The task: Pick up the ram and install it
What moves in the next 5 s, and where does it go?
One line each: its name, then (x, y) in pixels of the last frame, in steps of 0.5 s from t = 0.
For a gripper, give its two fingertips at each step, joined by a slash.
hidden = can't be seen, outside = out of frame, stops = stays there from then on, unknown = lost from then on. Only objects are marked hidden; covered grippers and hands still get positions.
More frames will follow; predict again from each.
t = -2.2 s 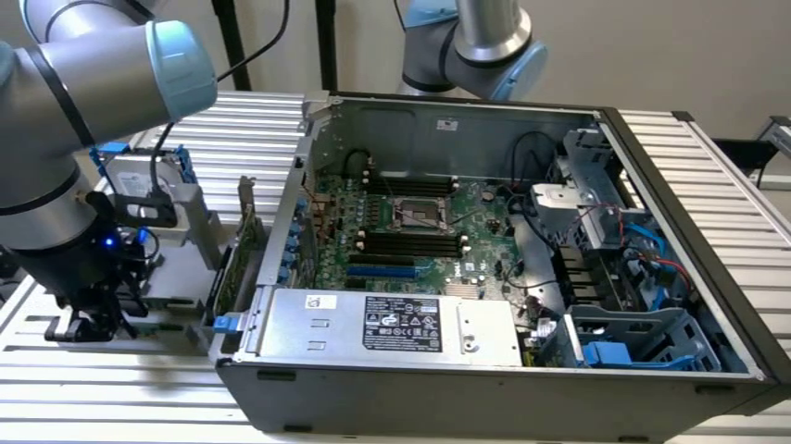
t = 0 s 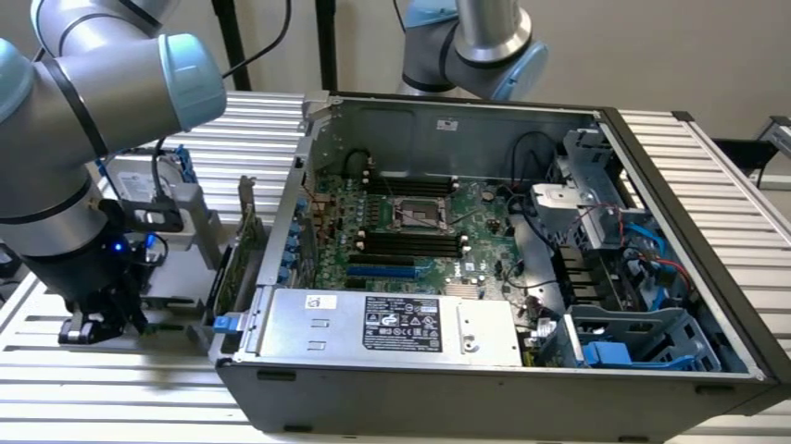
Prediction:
green RAM stick: (129, 327) (129, 327) (129, 327) (129, 327) (127, 325) (124, 322) (117, 315) (108, 305) (98, 294) (89, 281) (85, 266)
gripper: (137, 322)/(133, 332) (136, 325)/(134, 328) (136, 325)/(134, 328) (135, 326)/(134, 329) (135, 326)/(133, 329) (132, 322)/(130, 325) (125, 315)/(124, 317) (117, 304)/(115, 307) (110, 293)/(108, 296) (105, 281)/(103, 284) (102, 268)/(100, 271)

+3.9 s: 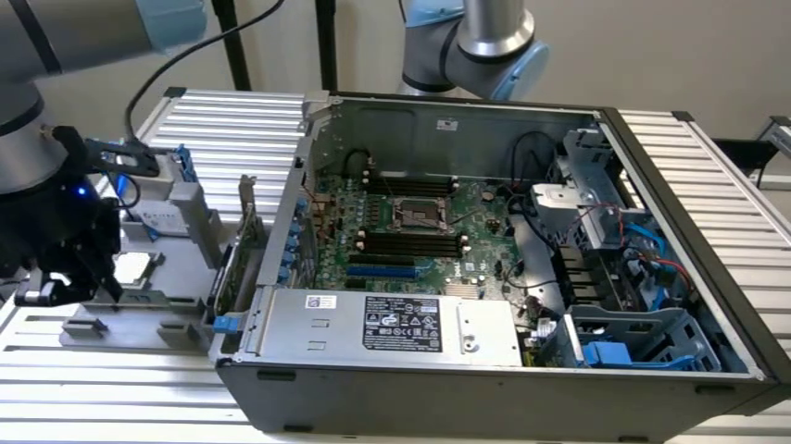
green RAM stick: (100, 296) (91, 284) (86, 269) (87, 255) (95, 241) (114, 231) (135, 223) (157, 214) (179, 206) (206, 204) (233, 203)
gripper: (111, 295)/(109, 298) (105, 283)/(104, 286) (102, 270)/(101, 273) (101, 256)/(99, 259) (108, 242)/(107, 245) (127, 232)/(125, 235) (147, 222)/(146, 225) (169, 212)/(167, 216) (192, 203)/(191, 206) (217, 200)/(216, 203) (245, 200)/(245, 203)

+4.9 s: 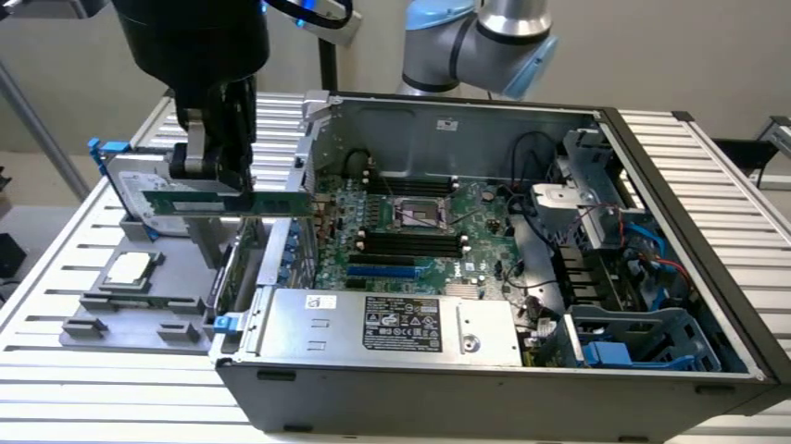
green RAM stick: (229, 203) (252, 203) (272, 201) (288, 196) (303, 192) (317, 189) (333, 187) (350, 184) (368, 181) (387, 178) (397, 173)
gripper: (240, 200)/(239, 203) (265, 200)/(265, 203) (283, 198)/(282, 202) (298, 194)/(298, 197) (312, 190)/(312, 193) (325, 187)/(325, 190) (339, 185)/(339, 188) (356, 182)/(356, 185) (375, 179)/(375, 181) (395, 176)/(395, 178) (408, 170)/(409, 173)

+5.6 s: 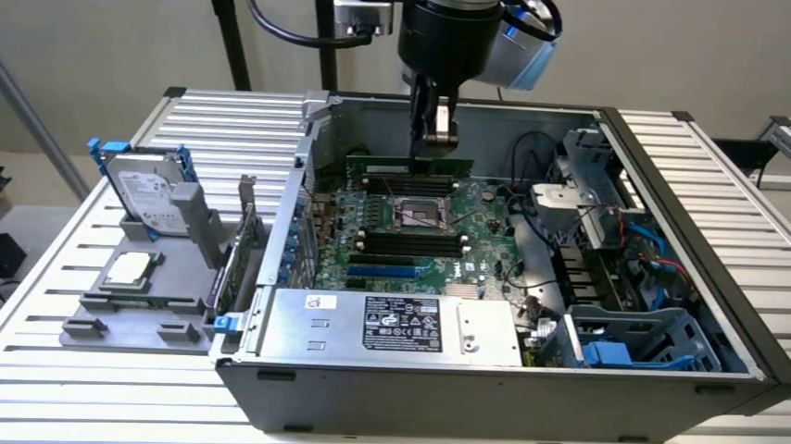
green RAM stick: (409, 166) (413, 166) (417, 166) (418, 166) (418, 167) (418, 168) (417, 173) (415, 175) (413, 177) (413, 180) (415, 186)
gripper: (417, 165)/(417, 168) (423, 166)/(424, 168) (426, 166)/(426, 168) (426, 166)/(426, 168) (426, 166)/(426, 168) (426, 166)/(426, 168) (424, 172)/(424, 174) (422, 175)/(422, 177) (420, 176)/(421, 178) (419, 179)/(420, 181) (421, 185)/(421, 187)

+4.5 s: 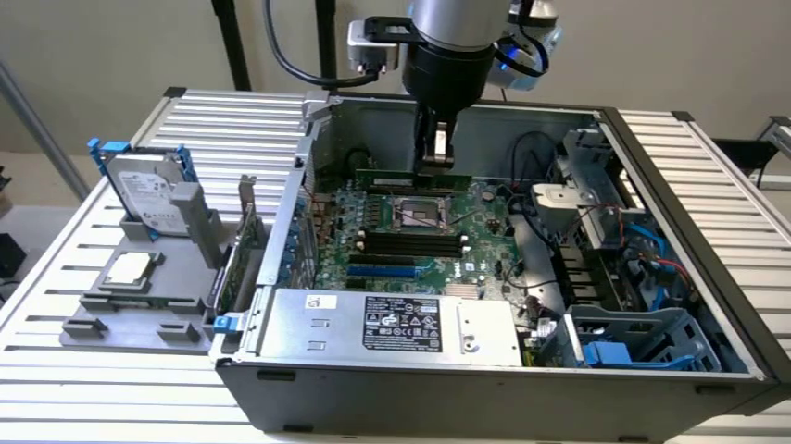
green RAM stick: (413, 180) (415, 186) (418, 191) (419, 197) (419, 202) (419, 206) (419, 211) (419, 216) (418, 221) (417, 226) (417, 229)
gripper: (419, 179)/(420, 181) (421, 185)/(421, 187) (425, 191)/(425, 193) (426, 196)/(426, 198) (426, 201)/(426, 203) (426, 206)/(426, 208) (426, 210)/(426, 213) (425, 215)/(426, 217) (425, 220)/(425, 222) (424, 225)/(424, 227) (423, 228)/(423, 230)

